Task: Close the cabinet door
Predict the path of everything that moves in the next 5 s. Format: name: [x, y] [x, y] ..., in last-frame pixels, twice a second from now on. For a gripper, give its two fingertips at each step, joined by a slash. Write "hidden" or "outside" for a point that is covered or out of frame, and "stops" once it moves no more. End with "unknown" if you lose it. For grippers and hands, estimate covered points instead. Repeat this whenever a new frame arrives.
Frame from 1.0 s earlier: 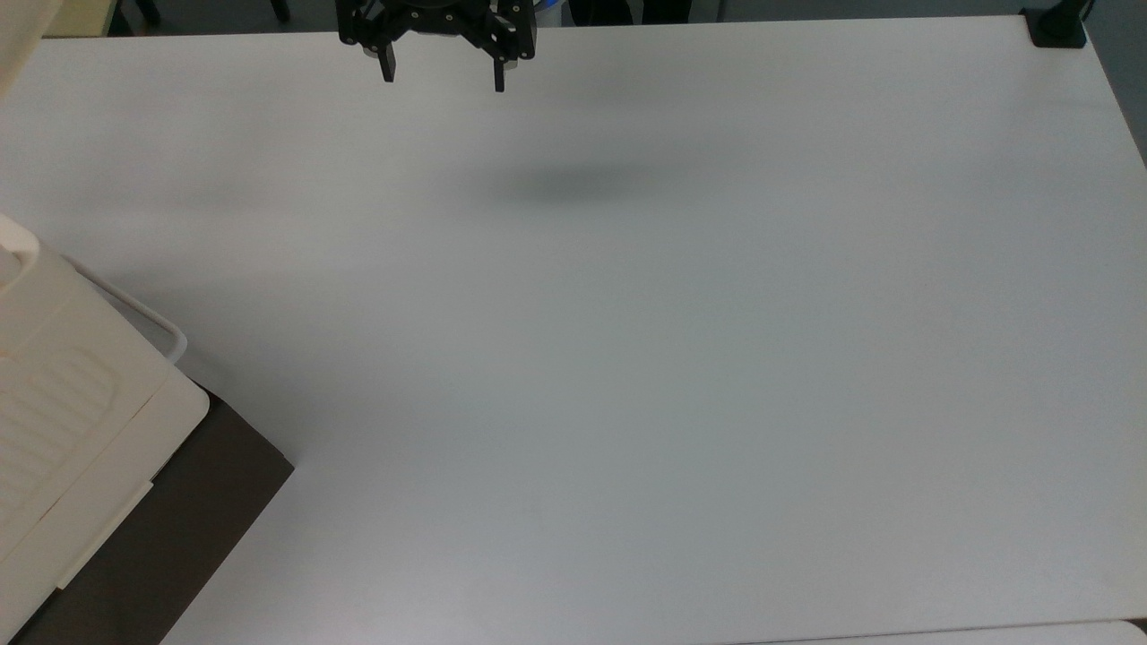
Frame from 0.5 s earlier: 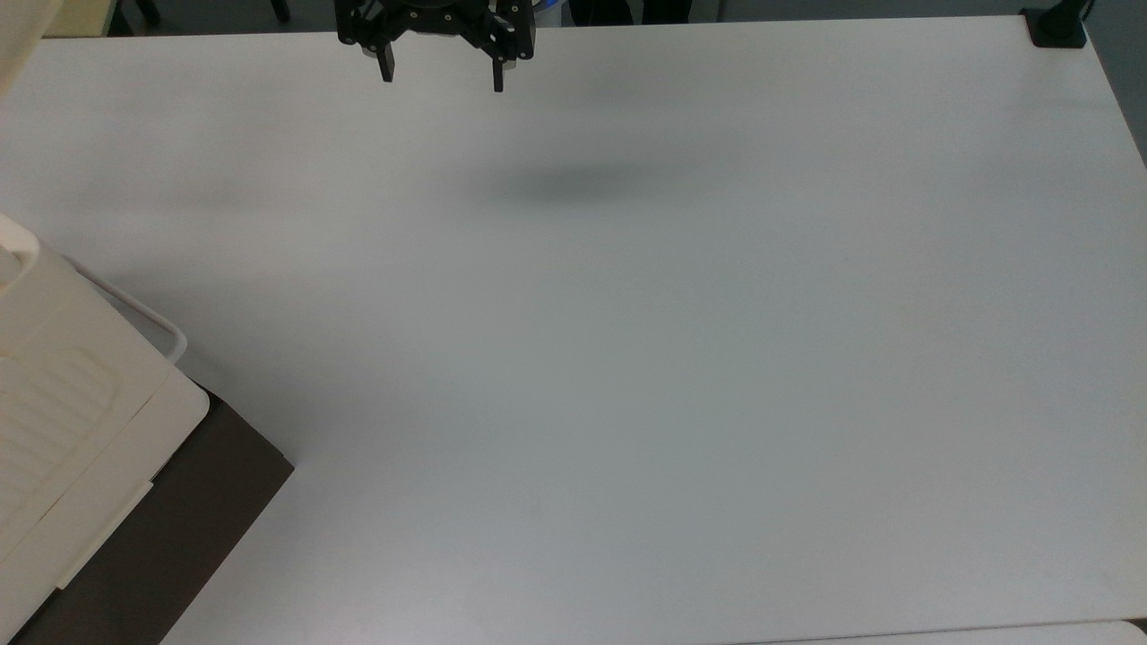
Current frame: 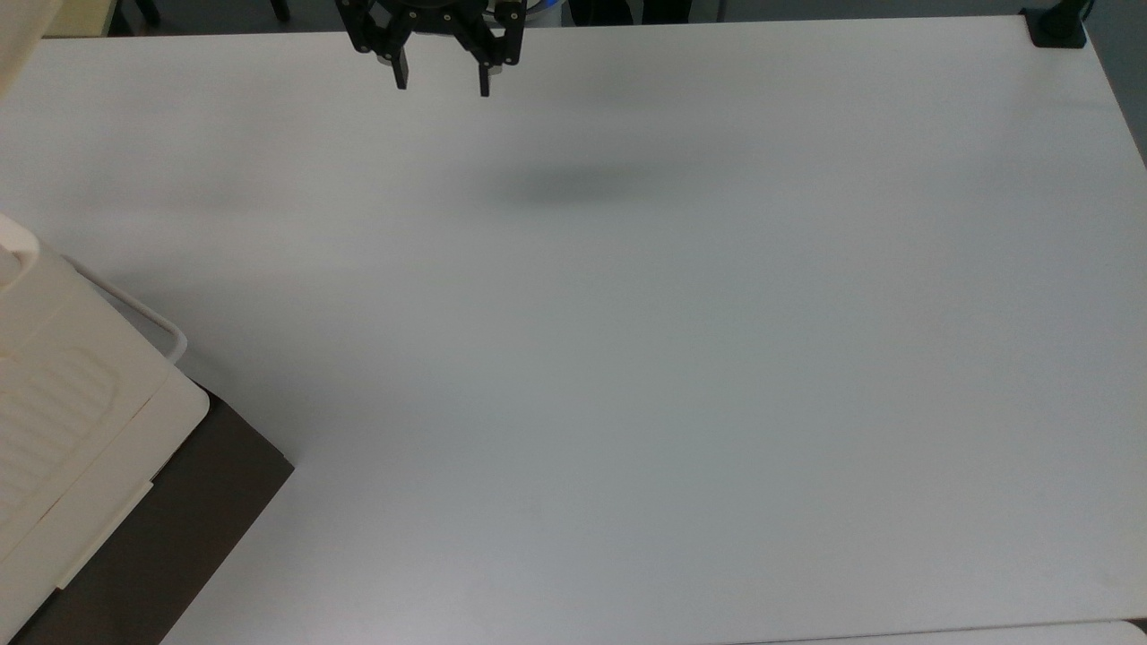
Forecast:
cream cabinet door with orange handle: [18, 34] [18, 34] [18, 34] [18, 34] [18, 34] [18, 34] [18, 34] [21, 37] [41, 50] [77, 113] [80, 245]
gripper: [408, 84]/[489, 90] [441, 92]/[442, 92] [387, 64]/[388, 64] [249, 12]/[251, 12] outside outside outside outside outside [47, 35]/[48, 35] [48, 145]/[50, 145]

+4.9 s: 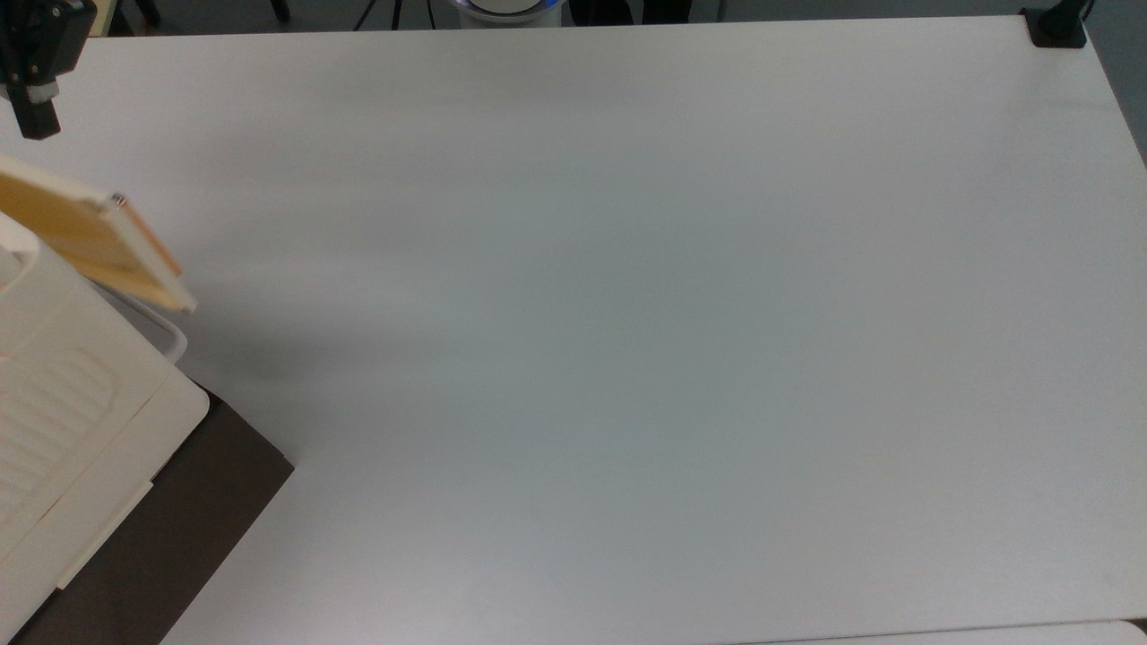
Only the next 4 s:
cream cabinet door with orange handle: [82, 233] [74, 278] [66, 289] stops
gripper: [46, 139]/[47, 139] [36, 172]/[38, 172] [1, 212]/[2, 212] outside [36, 244]/[38, 245] [264, 231]/[265, 231] [449, 111]/[454, 111] [450, 91]/[504, 91] [411, 82]/[513, 83]

